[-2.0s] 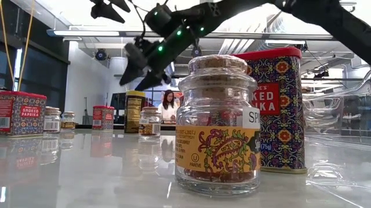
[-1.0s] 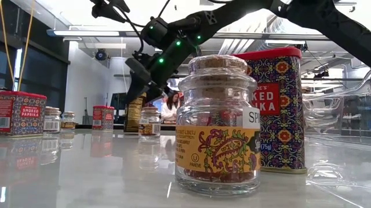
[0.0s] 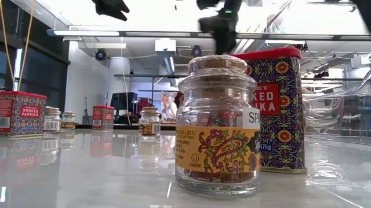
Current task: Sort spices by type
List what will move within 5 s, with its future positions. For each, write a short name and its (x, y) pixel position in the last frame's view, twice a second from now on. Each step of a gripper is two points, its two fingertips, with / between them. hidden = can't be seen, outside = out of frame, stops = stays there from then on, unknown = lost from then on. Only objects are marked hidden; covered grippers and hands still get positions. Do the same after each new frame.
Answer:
dark spice bottle with yellow lid: hidden hidden hidden hidden hidden (309, 80) (306, 84) (302, 87) (300, 88) hidden (299, 88)
robot's left gripper: (127, 20)/(129, 13) (131, 15)/(134, 7) (131, 15)/(135, 7) (131, 15)/(135, 7) (132, 19)/(136, 10) (133, 18)/(136, 10) (133, 18)/(136, 10) stops
robot's right gripper: (219, 63)/(222, 66) (260, 65)/(272, 69) (260, 79)/(272, 82) (261, 84)/(274, 86) (257, 78)/(268, 81) (290, 73)/(303, 74) (297, 90)/(311, 88) (293, 89)/(306, 87) (282, 88)/(296, 88) (281, 88)/(294, 89) (293, 89)/(306, 87)

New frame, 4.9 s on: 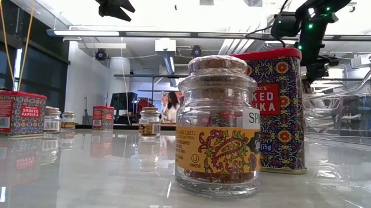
dark spice bottle with yellow lid: (299, 88) hidden hidden hidden hidden (309, 84) (309, 90) (313, 113) (315, 122) (317, 124) (319, 124)
robot's right gripper: (292, 90)/(305, 88) (283, 86)/(296, 86) (256, 85)/(268, 87) (259, 86)/(270, 87) (265, 62)/(276, 63) (296, 79)/(309, 79) (294, 95)/(309, 96) (294, 95)/(312, 95) (287, 82)/(306, 86) (293, 114)/(312, 113) (306, 121)/(324, 116)

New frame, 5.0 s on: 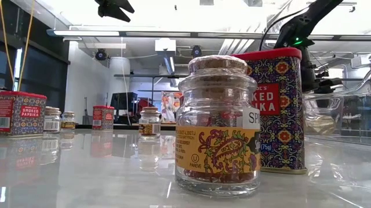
dark spice bottle with yellow lid: (319, 124) (318, 124) (317, 124) (317, 124) (319, 124) (319, 124) (318, 124) (318, 124) (319, 124) (316, 104) (316, 81)
robot's right gripper: (306, 121)/(324, 116) (300, 121)/(319, 118) (299, 128)/(318, 125) (311, 123)/(315, 123) (308, 110)/(310, 110) (303, 113)/(320, 108) (300, 125)/(322, 122) (308, 132)/(331, 128) (313, 132)/(329, 129) (306, 111)/(320, 109) (311, 87)/(324, 87)

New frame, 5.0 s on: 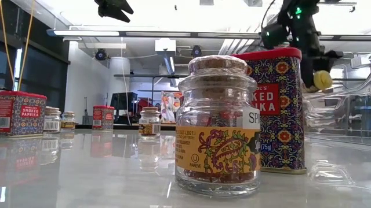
dark spice bottle with yellow lid: (316, 81) (254, 63) (193, 44) (197, 40) (191, 36) (182, 38) (164, 43) (160, 20) (161, 1) (167, 1) (173, 1)
robot's left gripper: (130, 22)/(133, 14) (153, 19)/(154, 11) (176, 35)/(169, 34) (188, 40)/(179, 40) (191, 36)/(182, 35) (183, 40)/(177, 39) (160, 39)/(157, 36) (159, 25)/(157, 18) (159, 2)/outside outside outside
robot's right gripper: (311, 87)/(324, 87) (226, 42)/(235, 53) (193, 38)/(200, 55) (195, 34)/(201, 53) (193, 29)/(197, 48) (191, 17)/(196, 44) (185, 14)/(189, 37) (180, 8)/(185, 17) outside/(181, 4) outside outside

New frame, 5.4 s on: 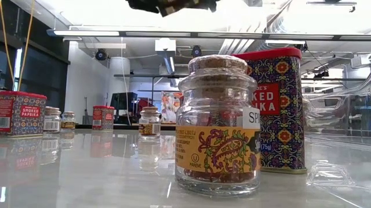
dark spice bottle with yellow lid: (179, 2) hidden hidden (302, 95) (304, 96) (304, 102) (302, 104) hidden hidden hidden hidden
robot's left gripper: (159, 11)/(159, 4) (148, 30)/(147, 12) (146, 32)/(149, 13) (143, 22)/outside outside (128, 2)/outside (127, 6)/outside stops
robot's right gripper: outside/(182, 5) (239, 66)/(243, 68) (296, 75)/(306, 77) (300, 97)/(308, 96) (302, 97)/(312, 96) (301, 102)/(313, 101) (296, 104)/(310, 103) (307, 104)/(322, 101) (306, 113)/(321, 110) (308, 114)/(322, 110) (303, 115)/(323, 111)

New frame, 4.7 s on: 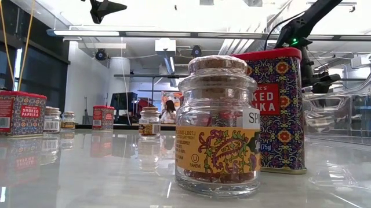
robot's left gripper: (127, 7)/outside (127, 7)/outside (127, 7)/outside (127, 7)/outside (127, 10)/outside (129, 13)/outside (132, 21)/outside (131, 24)/outside (131, 24)/outside (131, 23)/outside (45, 38)/outside
robot's right gripper: (307, 114)/(322, 111) (302, 113)/(323, 110) (306, 105)/(326, 101) (296, 79)/(316, 79) (305, 88)/(323, 86) (309, 94)/(309, 94) (309, 94)/(309, 94) (312, 98)/(312, 98) (309, 97)/(309, 97) (304, 86)/(304, 86) (237, 60)/(237, 60)

